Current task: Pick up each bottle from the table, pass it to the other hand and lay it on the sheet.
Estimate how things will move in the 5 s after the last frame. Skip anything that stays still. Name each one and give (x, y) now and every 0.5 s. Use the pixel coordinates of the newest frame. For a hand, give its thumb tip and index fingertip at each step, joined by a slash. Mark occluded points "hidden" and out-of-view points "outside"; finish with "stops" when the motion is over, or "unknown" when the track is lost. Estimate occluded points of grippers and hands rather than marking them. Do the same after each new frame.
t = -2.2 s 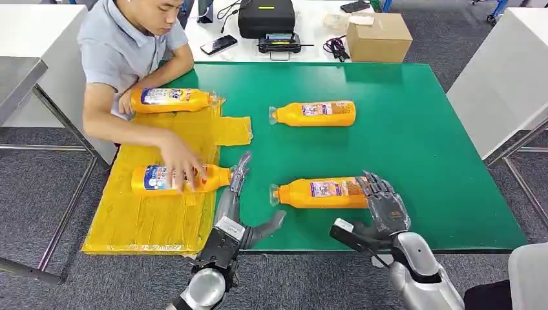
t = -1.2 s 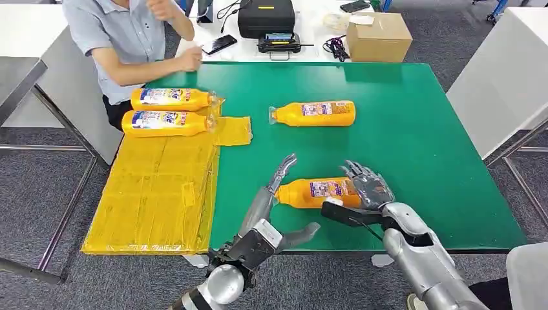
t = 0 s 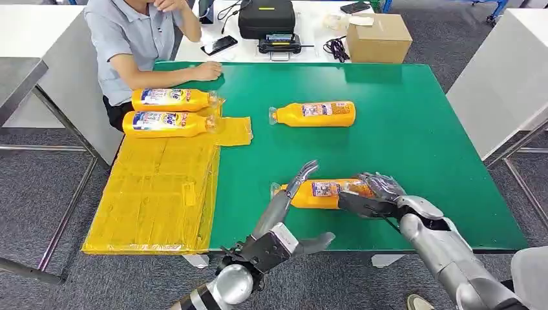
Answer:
orange detergent bottle: (325, 194) (315, 196) (300, 190) (299, 184) (296, 178) (282, 177) (271, 181) (268, 185) (268, 189) (271, 189) (275, 190)
left robot hand: (332, 236)/(316, 162) (329, 228)/(307, 153) (294, 204)/(249, 132) (240, 175)/(177, 118) (247, 185)/(201, 137) (247, 189)/(209, 142) (248, 191)/(214, 141) (254, 194)/(225, 142) (267, 201)/(239, 142) (270, 203)/(248, 144) (269, 194)/(257, 152)
right robot hand: (344, 208)/(355, 176) (346, 218)/(346, 181) (329, 217)/(333, 180) (324, 215)/(330, 178) (319, 211)/(327, 173) (307, 211)/(314, 170) (296, 214)/(302, 172) (291, 219)/(295, 176) (289, 224)/(293, 180) (288, 224)/(296, 182) (289, 225)/(298, 185)

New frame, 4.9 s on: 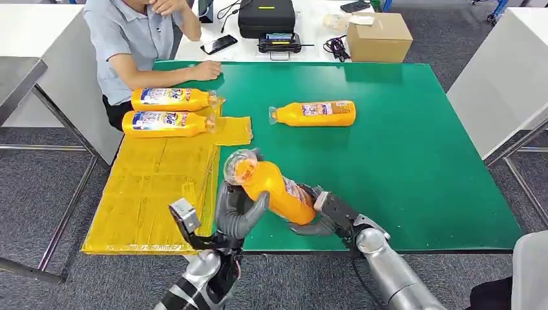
orange detergent bottle: (273, 190) (283, 191) (283, 191) (280, 192) (271, 184) (260, 182) (239, 177) (200, 167) (180, 166) (183, 167) (188, 167)
left robot hand: (266, 194)/(255, 150) (282, 196)/(263, 159) (286, 197)/(265, 163) (285, 200)/(266, 164) (288, 200)/(276, 161) (289, 208)/(289, 171) (271, 199)/(273, 166) (237, 181)/(239, 151) (217, 177)/(220, 149) (218, 185)/(226, 152) (225, 193)/(236, 156)
right robot hand: (289, 224)/(297, 185) (292, 226)/(301, 186) (291, 230)/(300, 183) (289, 230)/(296, 178) (289, 234)/(292, 177) (288, 235)/(291, 179) (286, 235)/(290, 179) (286, 235)/(287, 181) (284, 234)/(284, 180) stops
second person's hand: outside outside outside outside outside outside outside (513, 128)/(503, 114) (519, 132)/(511, 119) (519, 138)/(511, 125) (518, 143)/(509, 129)

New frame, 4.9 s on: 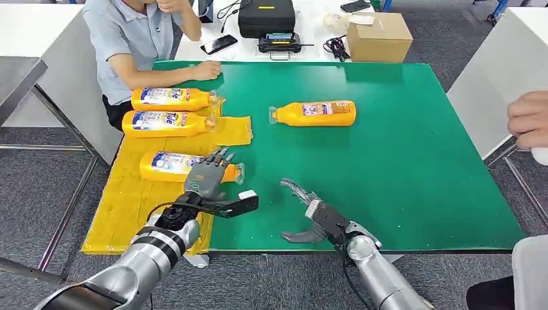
orange detergent bottle: (188, 167) (188, 168) (188, 171) (188, 171) (188, 171) (188, 171) (184, 165) (178, 154) (175, 148) (172, 142) (172, 142)
orange detergent bottle: (314, 114) (314, 114) (314, 114) (316, 127) (321, 160) (323, 184) (324, 197) (326, 195) (331, 193) (336, 190) (336, 190)
left robot hand: (223, 194)/(234, 154) (236, 193)/(245, 155) (255, 191)/(254, 143) (269, 188)/(251, 138) (265, 189)/(229, 144) (277, 203)/(245, 156) (289, 216)/(263, 166) (296, 219)/(271, 168) (302, 221)/(280, 167) (307, 224)/(289, 166) (313, 224)/(294, 164)
right robot hand: (282, 235)/(281, 181) (282, 236)/(283, 182) (286, 233)/(292, 180) (300, 219)/(318, 171) (326, 200)/(360, 158) (334, 205)/(355, 160) (337, 211)/(347, 167) (341, 211)/(350, 174) (348, 213)/(355, 178) (355, 214)/(360, 182) (358, 216)/(362, 182)
human hand on the left: (216, 63)/(221, 69) (216, 63)/(221, 69) (221, 58)/(226, 65) (244, 80)/(245, 90) (281, 152)/(274, 164) (279, 161)/(279, 170) (246, 156)/(247, 163) (209, 137)/(203, 145) (212, 93)/(211, 99) (215, 49)/(219, 54) (217, 51)/(221, 56)
human hand on the right: (161, 1)/(158, 3) (161, 1)/(158, 3) (162, 1)/(159, 4) (170, 3)/(168, 5) (189, 8)/(189, 4) (192, 9)/(192, 3) (182, 6)/(180, 4) (167, 3)/(164, 5) (165, 2)/(162, 4) (164, 1)/(160, 3) (158, 3)/(154, 5)

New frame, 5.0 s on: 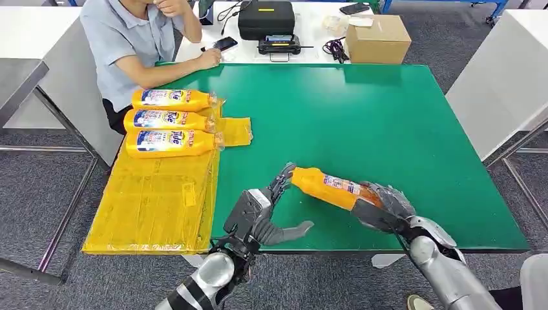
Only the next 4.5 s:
orange detergent bottle: (336, 190) (325, 173) (319, 160) (306, 164) (276, 179) (261, 183) (252, 187) (245, 188) (240, 186) (235, 184)
left robot hand: (313, 224)/(294, 164) (275, 199)/(242, 158) (254, 191)/(222, 163) (257, 199)/(240, 172) (261, 194)/(239, 165) (265, 191)/(237, 167) (258, 190)/(230, 169) (251, 193)/(230, 168) (248, 199)/(237, 166) (245, 204)/(244, 163)
right robot hand: (358, 216)/(362, 182) (342, 208)/(350, 173) (331, 202)/(343, 165) (320, 206)/(330, 168) (298, 217)/(302, 177) (286, 222)/(289, 180) (281, 225)/(283, 181) (282, 228)/(285, 182) (286, 232)/(293, 184) (290, 236)/(300, 185)
human hand on the right: (158, 3)/(154, 5) (155, 3)/(150, 5) (152, 3)/(148, 5) (151, 4)/(148, 6) (152, 5)/(148, 8) (153, 7)/(149, 12) (158, 16)/(156, 28) (161, 19)/(161, 34) (161, 16)/(162, 29) (162, 12)/(163, 23)

